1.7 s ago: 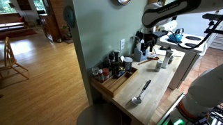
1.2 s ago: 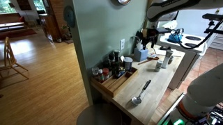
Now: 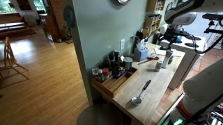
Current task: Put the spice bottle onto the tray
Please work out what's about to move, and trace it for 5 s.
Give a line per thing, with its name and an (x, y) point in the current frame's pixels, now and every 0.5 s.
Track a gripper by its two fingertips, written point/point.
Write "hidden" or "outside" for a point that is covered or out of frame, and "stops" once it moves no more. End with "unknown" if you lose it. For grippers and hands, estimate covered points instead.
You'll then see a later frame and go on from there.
white spice grinder with metal top: (167, 59) (167, 59) (167, 59) (167, 59) (167, 59) (167, 59) (167, 59) (167, 57) (168, 53) (164, 51) (158, 53)
gripper: (169, 46)/(159, 45) (171, 47)/(161, 46) (175, 50)/(165, 48) (175, 52)/(165, 50) (174, 53)/(165, 52) (174, 54)/(164, 53) (172, 55)/(165, 54) (172, 53)/(166, 53) (174, 48)/(168, 48) (171, 46)/(165, 46) (163, 47)/(158, 47)

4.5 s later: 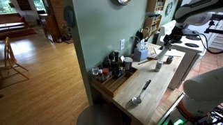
white spice grinder with metal top: (164, 51) (158, 53) (156, 55) (153, 57) (149, 59) (144, 60) (140, 60) (136, 61) (134, 62) (133, 61) (131, 61)
gripper: (170, 46)/(165, 46) (163, 47)/(158, 48) (159, 51)/(155, 52) (159, 51)/(155, 52) (151, 53)/(148, 56) (144, 54)/(142, 58) (139, 54)/(137, 58) (136, 54)/(134, 58) (134, 56)/(132, 59) (132, 55)/(130, 59) (131, 54)/(129, 58)

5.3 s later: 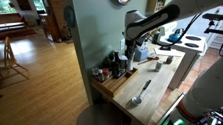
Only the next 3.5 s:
gripper: (130, 55)/(128, 58) (131, 56)/(129, 59) (132, 57)/(130, 61) (132, 58)/(129, 61) (132, 55)/(128, 60) (137, 52)/(133, 55) (151, 45)/(146, 47) (158, 42)/(152, 44)

